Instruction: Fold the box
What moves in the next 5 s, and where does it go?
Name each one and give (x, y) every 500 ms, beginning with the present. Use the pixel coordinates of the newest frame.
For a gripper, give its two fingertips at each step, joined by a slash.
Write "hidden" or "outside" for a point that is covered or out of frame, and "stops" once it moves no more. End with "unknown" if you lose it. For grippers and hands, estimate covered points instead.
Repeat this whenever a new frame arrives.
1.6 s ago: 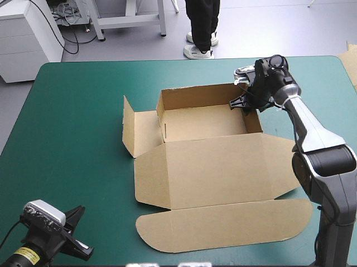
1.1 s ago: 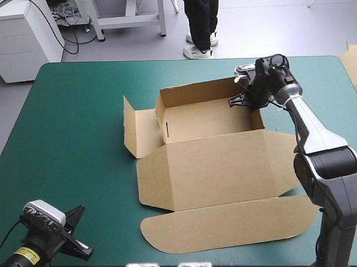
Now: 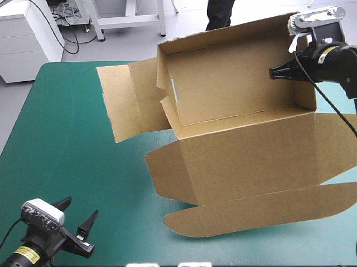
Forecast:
brown cardboard box: (237, 128) (236, 128) (235, 127) (234, 128) (232, 131) (235, 143) (232, 150) (214, 154) (202, 169) (198, 176) (197, 175)
left gripper: (71, 197)/(98, 211) (77, 167)/(95, 174) (84, 137)/(93, 139) (95, 126)/(100, 139) (118, 114)/(122, 124) (154, 105)/(156, 113) (160, 102)/(160, 107) (152, 101)/(153, 106) (135, 114)/(145, 117) (139, 121)/(151, 123) (142, 121)/(155, 124)
right gripper: (297, 76)/(302, 76) (296, 76)/(301, 76) (296, 77)/(301, 76) (295, 77)/(300, 76) (289, 78)/(294, 77) (275, 83)/(280, 81) (267, 85)/(272, 84) (243, 87)/(248, 86) (232, 104)/(237, 102) (229, 115)/(234, 114) (230, 118)/(235, 117)

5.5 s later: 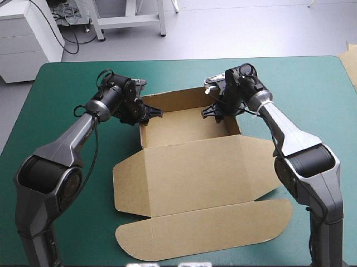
brown cardboard box: (197, 175) (198, 174) (199, 174) (199, 174) (215, 168) (259, 152) (292, 144) (307, 146) stops
left gripper: (139, 121)/(146, 121) (130, 102)/(143, 101) (116, 85)/(131, 83) (96, 111)/(108, 108) (85, 172)/(97, 174) (79, 197)/(85, 199) (74, 211)/(78, 213) stops
right gripper: (218, 121)/(237, 116) (223, 102)/(241, 97) (227, 89)/(245, 84) (226, 96)/(239, 92) (244, 108)/(251, 106) (301, 105)/(306, 104) (342, 106)/(345, 106) (356, 109)/(356, 112) outside (337, 157)/(351, 155) (310, 206)/(316, 205)

